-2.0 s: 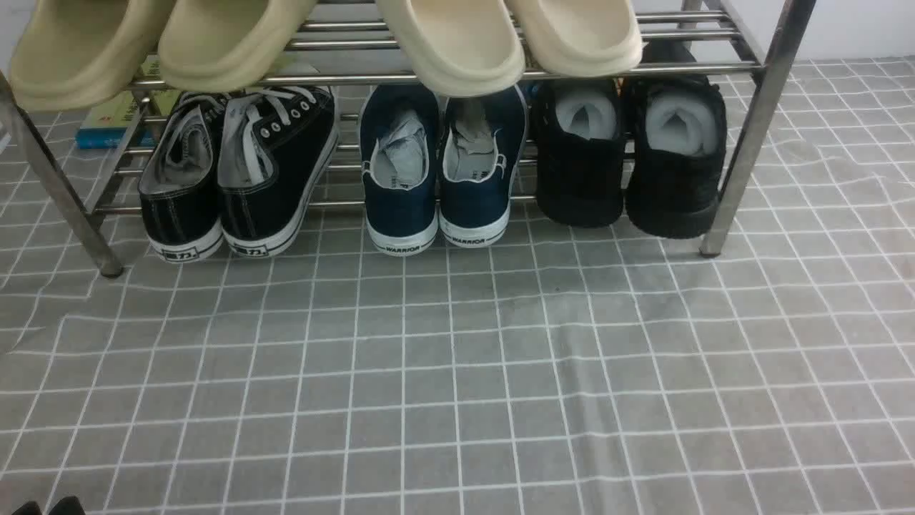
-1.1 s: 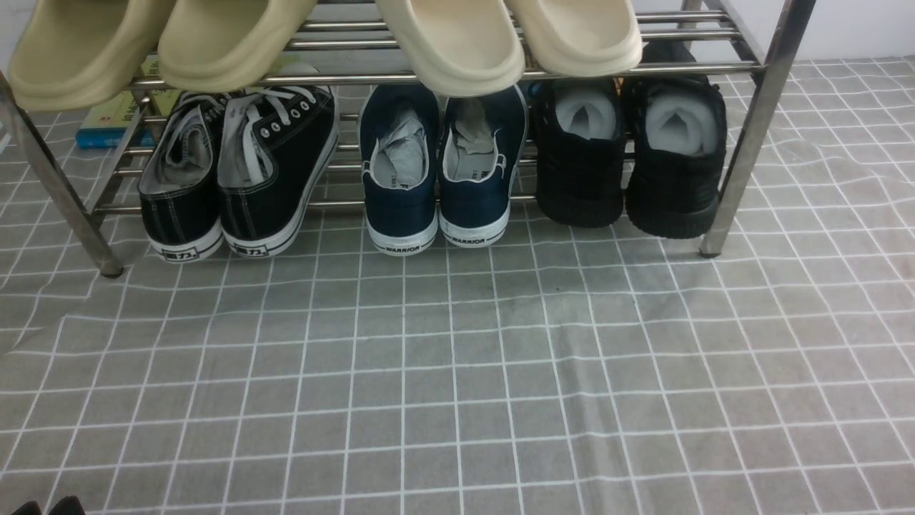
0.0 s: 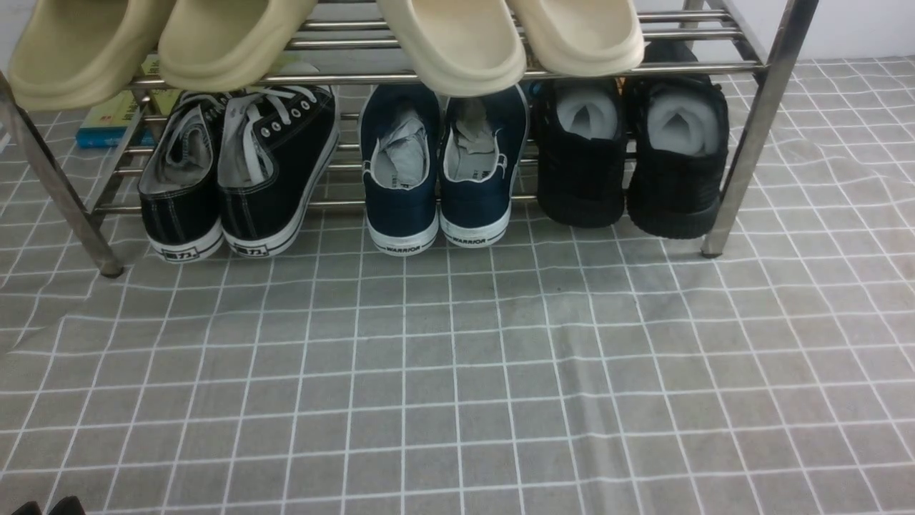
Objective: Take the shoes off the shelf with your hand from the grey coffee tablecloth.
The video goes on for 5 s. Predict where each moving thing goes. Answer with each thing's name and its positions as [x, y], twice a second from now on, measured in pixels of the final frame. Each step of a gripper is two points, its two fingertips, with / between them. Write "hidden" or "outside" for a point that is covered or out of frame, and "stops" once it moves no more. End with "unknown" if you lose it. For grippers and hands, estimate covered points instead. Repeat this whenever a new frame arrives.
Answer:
robot's right gripper: outside outside [708, 315]/[730, 303] [593, 213]/[622, 168] [576, 178]/[593, 124] [586, 192]/[599, 151] [605, 208]/[605, 208] [603, 169]/[626, 153] [559, 140]/[629, 129] [570, 149]/[625, 146] [595, 153]/[600, 152]

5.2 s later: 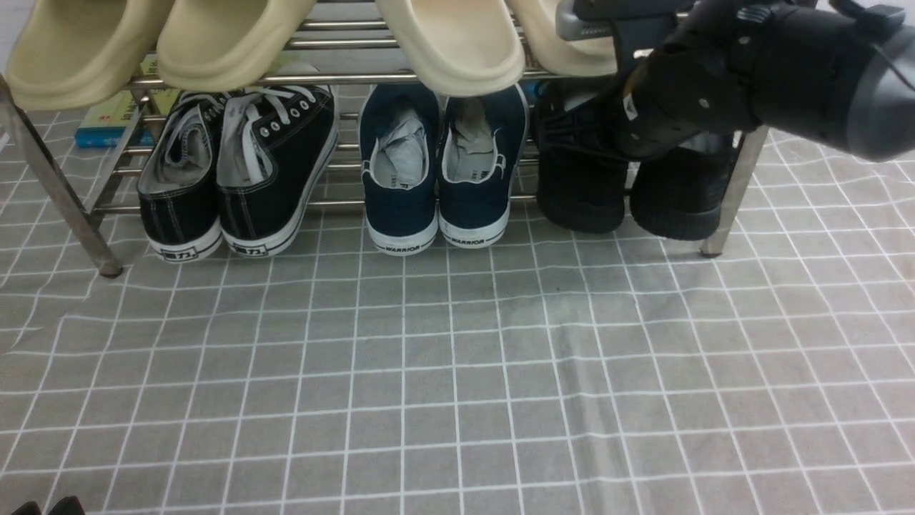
black shoe: [579, 147] [587, 186] [593, 248] [593, 289] [594, 313] [598, 339] [603, 365] stops
black shoe: [678, 147] [678, 153] [678, 153] [678, 153] [678, 153] [678, 153] [678, 153] [678, 153] [678, 153] [678, 153] [690, 184]
robot's right gripper: [603, 144]/[609, 143] [608, 182]/[614, 181] [638, 267]/[645, 266] [625, 375]/[631, 374] [617, 395]/[624, 394] [620, 384]/[629, 383] [612, 280]/[672, 269] [619, 184]/[669, 159] [625, 182]/[669, 150] [659, 149]/[712, 120] [657, 184]/[672, 173]

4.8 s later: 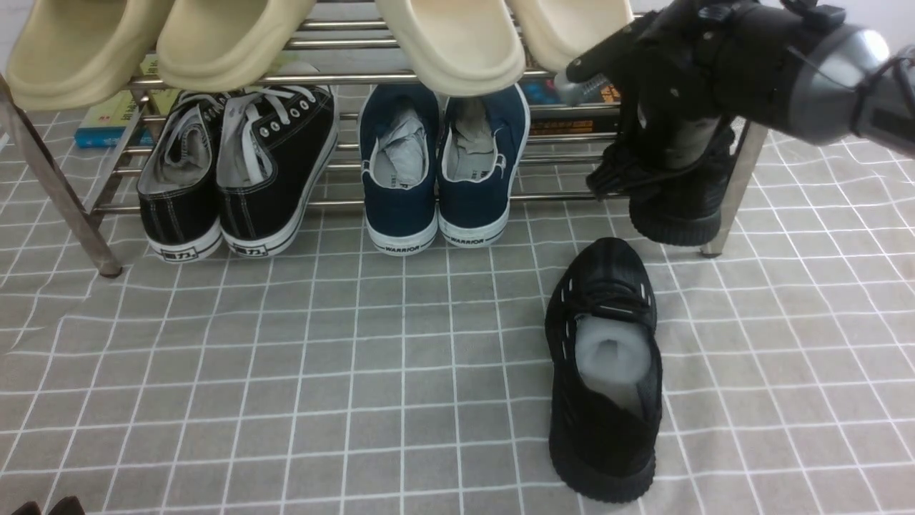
black shoe: [678, 153] [707, 230] [737, 306] [758, 368] [747, 368] [740, 378] stops
robot's right gripper: [639, 186]/[683, 159] [688, 201]/[690, 200] [741, 283]/[744, 282] [761, 385]/[764, 383] [735, 381]/[740, 379] [727, 385]/[766, 375] [893, 312]/[893, 312] [882, 314]/[882, 313] [883, 326]/[884, 325] outside outside

